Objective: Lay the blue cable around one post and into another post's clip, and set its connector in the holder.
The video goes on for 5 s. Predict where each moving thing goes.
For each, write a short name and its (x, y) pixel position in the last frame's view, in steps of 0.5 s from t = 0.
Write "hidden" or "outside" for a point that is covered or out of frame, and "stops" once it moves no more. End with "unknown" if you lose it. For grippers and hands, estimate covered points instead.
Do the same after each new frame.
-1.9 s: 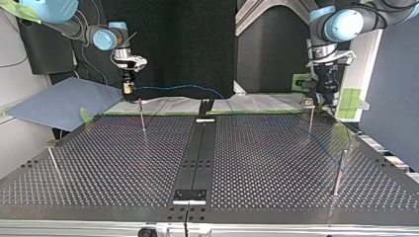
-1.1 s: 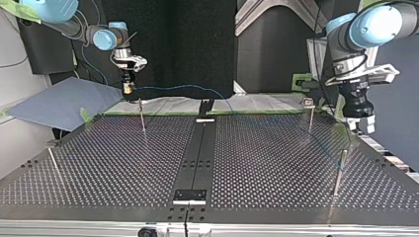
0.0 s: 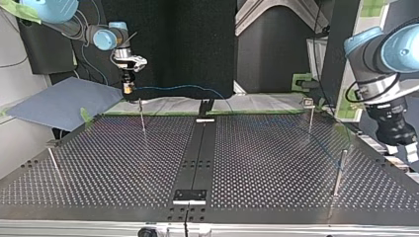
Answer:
robot's left gripper: (401, 155) (398, 168) (405, 182) (410, 197) (378, 178) (357, 157) (350, 142) (352, 127) (346, 109) (351, 95) (362, 96)

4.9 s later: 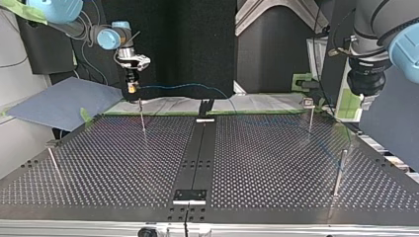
robot's left gripper: (362, 95) (362, 98) (364, 99) (364, 99) (363, 99) (362, 99) (352, 98) (318, 94) (283, 84) (262, 74) (249, 73)

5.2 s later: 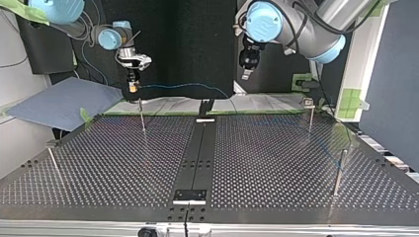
blue cable: (269, 122) (269, 122) (268, 122) (267, 122) (266, 122) (262, 123) stops
robot's left gripper: (244, 72) (233, 69) (221, 62) (203, 49) (202, 51) (197, 56) (191, 60) (189, 69) (180, 77) (172, 82) (168, 87)
robot's right gripper: (135, 88) (135, 87) (133, 86) (132, 87) (130, 88) (120, 89) (113, 86) (117, 85) stops

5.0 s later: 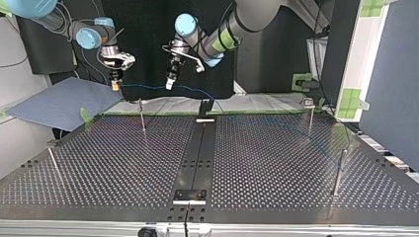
blue cable: (260, 121) (260, 121) (260, 121) (260, 121) (260, 121) (260, 121) (259, 121) (255, 121) (250, 121) (245, 120) (244, 120)
robot's left gripper: (168, 87) (167, 81) (174, 80) (178, 89) (178, 88) (179, 89) (176, 88) (175, 87) (168, 85) (158, 79) (156, 84)
robot's right gripper: (118, 86) (118, 86) (118, 86) (118, 86) (118, 86) (118, 86) (118, 86) (117, 86) (114, 87) (107, 88) (103, 89)

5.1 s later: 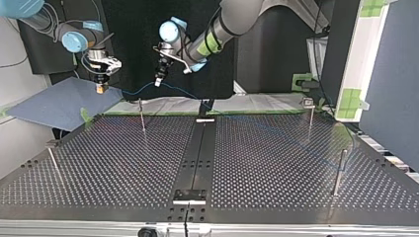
robot's left gripper: (157, 85) (160, 87) (161, 89) (162, 92) (161, 93) (162, 93) (162, 94) (162, 96) (163, 98) (162, 100) (161, 101)

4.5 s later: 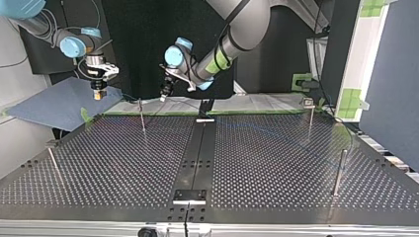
robot's left gripper: (162, 100) (161, 101) (159, 103) (158, 103) (159, 103) (159, 108) (159, 112) (161, 110) (163, 110) (161, 109) (163, 98)
robot's right gripper: (100, 95) (100, 96) (99, 99) (100, 101) (100, 102) (99, 102) (100, 103) (101, 104) stops

